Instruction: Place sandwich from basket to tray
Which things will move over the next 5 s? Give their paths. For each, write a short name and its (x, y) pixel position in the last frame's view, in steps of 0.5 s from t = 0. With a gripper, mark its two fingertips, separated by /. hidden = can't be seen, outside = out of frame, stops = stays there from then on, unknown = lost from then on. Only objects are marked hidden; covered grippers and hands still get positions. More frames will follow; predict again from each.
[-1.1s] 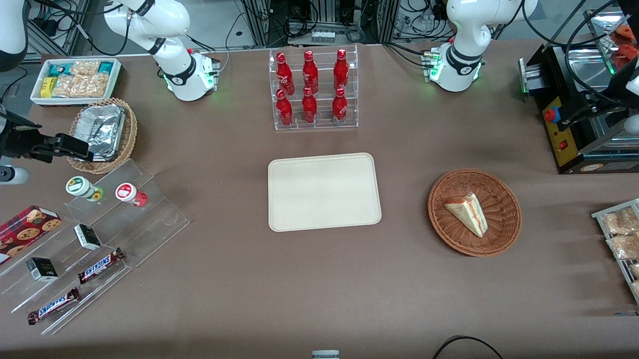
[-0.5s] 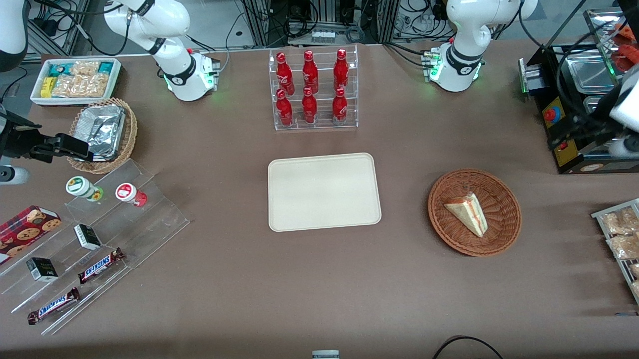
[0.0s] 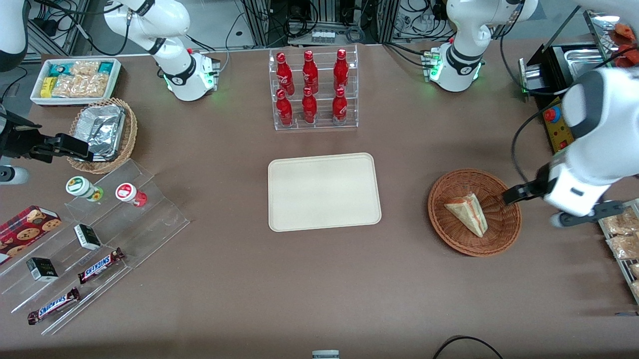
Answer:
triangular sandwich: (468, 213) (468, 213) (468, 213) (468, 213) (468, 213) (468, 213) (472, 213) (419, 213) (358, 211) (329, 201) (321, 193)
gripper: (508, 201)/(542, 192) (472, 217)/(496, 201) (464, 212)/(485, 196) (462, 207)/(482, 191) (459, 212)/(478, 196) (460, 211)/(470, 203) (467, 207)/(474, 202) (417, 198)/(423, 196) (352, 195)/(358, 194) (326, 188)/(331, 188) (318, 181)/(323, 181)

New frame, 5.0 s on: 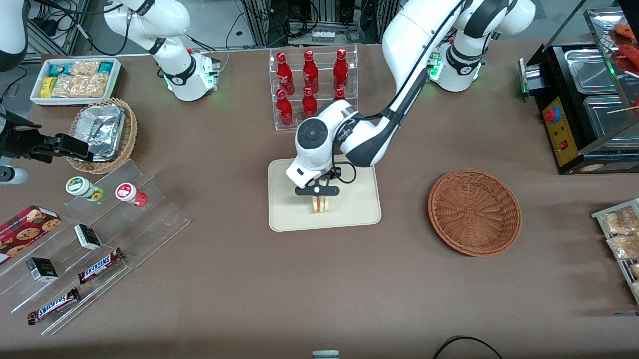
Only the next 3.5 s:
gripper: (318, 181)/(323, 181) (321, 178)/(326, 178) (312, 179)/(331, 178) (320, 178)/(349, 175) (379, 179)/(413, 173) (450, 172)/(488, 167) (516, 162)/(557, 159) (529, 143)/(570, 141)

